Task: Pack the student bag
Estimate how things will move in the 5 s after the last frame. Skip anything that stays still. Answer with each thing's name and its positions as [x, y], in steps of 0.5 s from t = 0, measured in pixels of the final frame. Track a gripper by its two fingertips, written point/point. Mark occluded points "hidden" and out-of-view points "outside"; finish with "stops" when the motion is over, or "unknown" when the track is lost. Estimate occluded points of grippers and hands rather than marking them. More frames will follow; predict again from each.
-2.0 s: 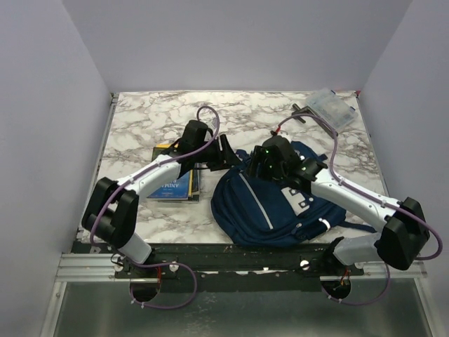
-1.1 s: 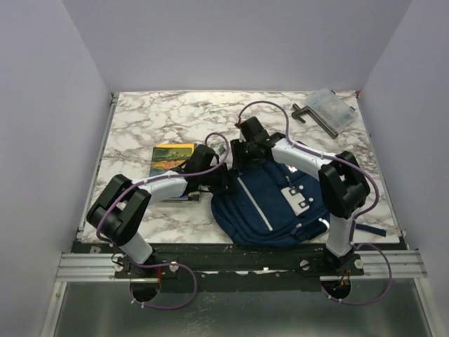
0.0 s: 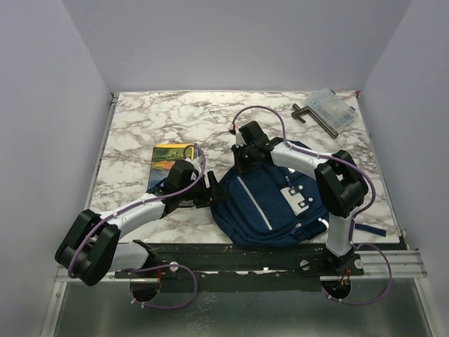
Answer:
robot's left gripper: [218, 201]/[229, 197] [226, 204]/[226, 204] [226, 205]/[226, 205] [226, 208]/[226, 208] [216, 199]/[227, 198] [223, 193]/[235, 198] [222, 197]/[230, 201] [225, 198]/[229, 201] [227, 199]/[227, 199] [230, 208]/[230, 208] [232, 208]/[232, 208]
robot's right gripper: [234, 171]/[234, 171] [225, 181]/[225, 181] [221, 180]/[221, 180] [219, 193]/[219, 193] [225, 194]/[237, 188] [249, 186]/[264, 183] [260, 187]/[277, 186] [256, 186]/[273, 184] [250, 182]/[267, 178] [246, 176]/[257, 178] [245, 180]/[263, 179]

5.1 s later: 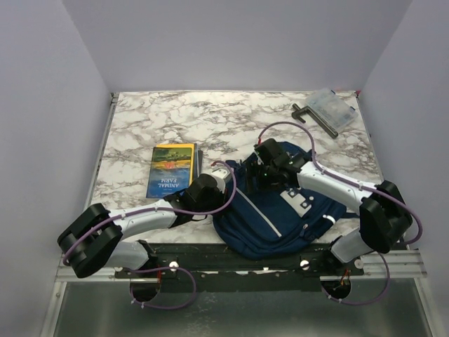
navy blue backpack: [279, 200] [277, 199] [277, 192] [277, 185] [278, 185] [278, 184] [274, 181] [270, 177] stops
robot's left gripper: [232, 208]/[232, 208] [234, 207]/[234, 207] [236, 205]/[236, 205] [236, 205]/[236, 205] [235, 205]/[235, 205] [234, 205]/[234, 205] [243, 208]/[243, 208] [246, 209]/[246, 209] [234, 206]/[244, 207] [225, 200]/[234, 192] [224, 195]/[234, 184]
robot's right gripper: [245, 192]/[263, 189] [242, 181]/[258, 181] [230, 168]/[248, 168] [230, 178]/[248, 178] [232, 180]/[242, 180] [236, 178]/[236, 178] [231, 162]/[231, 162] [231, 154]/[246, 159] [247, 199]/[268, 198] [240, 208]/[252, 210] [243, 212]/[248, 213]

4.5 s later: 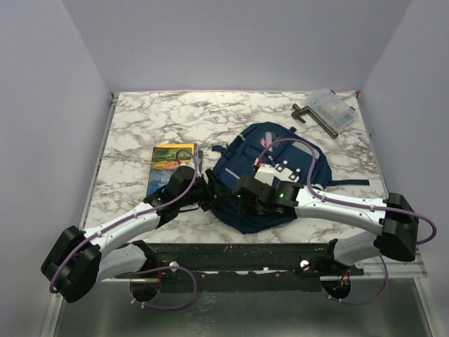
navy blue backpack: [271, 177] [270, 176] [270, 176] [270, 175] [271, 173] [271, 172] [268, 171] [264, 170] [261, 171] [261, 171] [259, 165]
robot's left gripper: [225, 200]/[235, 193] [223, 195]/[233, 184] [230, 196]/[240, 186] [236, 186]/[236, 186] [236, 180]/[236, 180] [238, 178]/[238, 178] [237, 172]/[237, 172] [241, 159]/[241, 159] [242, 156]/[242, 156] [242, 153]/[242, 153] [236, 155]/[239, 150]
robot's right gripper: [240, 208]/[252, 210] [243, 212]/[249, 213] [249, 210]/[249, 210] [255, 211]/[255, 211] [278, 216]/[278, 216] [283, 207]/[288, 208] [273, 197]/[296, 200] [253, 195]/[275, 189] [241, 182]/[263, 175] [243, 184]/[267, 173] [263, 166]/[263, 166]

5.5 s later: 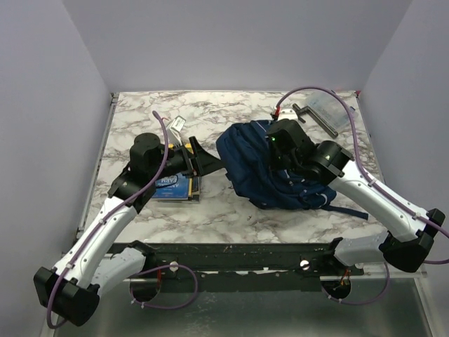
navy blue backpack: [275, 166] [280, 178] [287, 191] [288, 191] [291, 191] [298, 189] [302, 184] [298, 182] [296, 182] stops
robot's left gripper: [214, 164]/[225, 163] [218, 176]/[224, 172] [233, 208]/[237, 207] [212, 190]/[223, 188] [209, 189]/[221, 187] [228, 176]/[236, 173] [234, 173]/[244, 172] [250, 168]/[256, 172] [242, 170]/[249, 178] [241, 174]/[246, 179] [244, 168]/[249, 173]
robot's right gripper: [271, 157]/[271, 157] [276, 180]/[276, 180] [252, 176]/[276, 172] [242, 178]/[265, 181] [256, 182]/[256, 182] [272, 174]/[272, 174] [279, 177]/[279, 177] [281, 168]/[281, 168] [284, 169]/[284, 169] stops

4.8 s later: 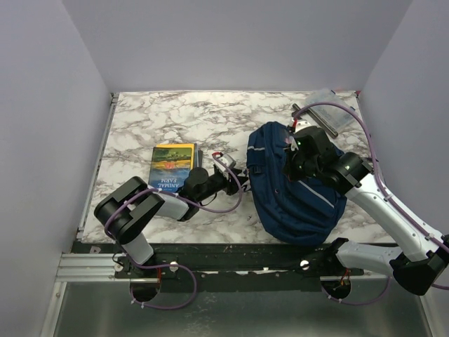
navy blue backpack: [295, 183] [295, 183] [294, 184] [294, 191] [293, 192] [293, 191] [293, 183] [293, 181] [294, 179] [295, 178] [287, 169]
robot's left gripper: [243, 171]/[248, 177] [247, 168]/[252, 172] [247, 171]/[247, 171] [244, 178]/[244, 178] [243, 178]/[243, 179] [242, 180]/[242, 180] [242, 178]/[242, 178] [242, 192]/[242, 193] [242, 195]/[242, 195] [240, 195]/[241, 195] [237, 190]/[237, 191]
robot's right gripper: [285, 170]/[285, 170] [285, 170]/[285, 170] [282, 174]/[283, 174] [245, 153]/[259, 151] [237, 164]/[249, 166] [247, 167]/[247, 167] [254, 146]/[254, 146] [253, 138]/[260, 142] [240, 166]/[257, 166] [242, 185]/[242, 185] [242, 151]/[242, 151]

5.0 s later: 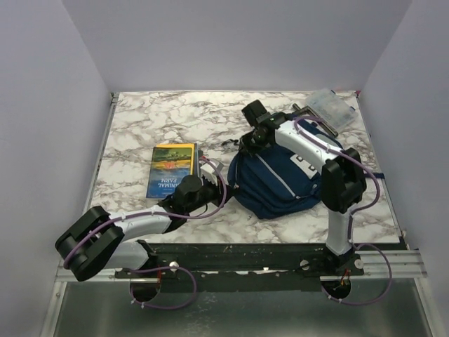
robot's left gripper: [237, 190]/[237, 191] [255, 205]/[255, 205] [261, 205]/[261, 205] [259, 211]/[259, 211] [250, 205]/[250, 205] [249, 206]/[249, 206] [247, 204]/[247, 204] [242, 204]/[246, 206] [233, 195]/[238, 195] [231, 188]/[239, 185] [234, 188]/[246, 182]
robot's right gripper: [242, 151]/[242, 151] [244, 151]/[244, 151] [245, 142]/[250, 149] [262, 179]/[284, 177] [259, 193]/[279, 186] [253, 182]/[264, 177] [242, 162]/[242, 162] [248, 174]/[263, 174] [243, 209]/[258, 211] [247, 208]/[258, 208] [254, 205]/[254, 205]

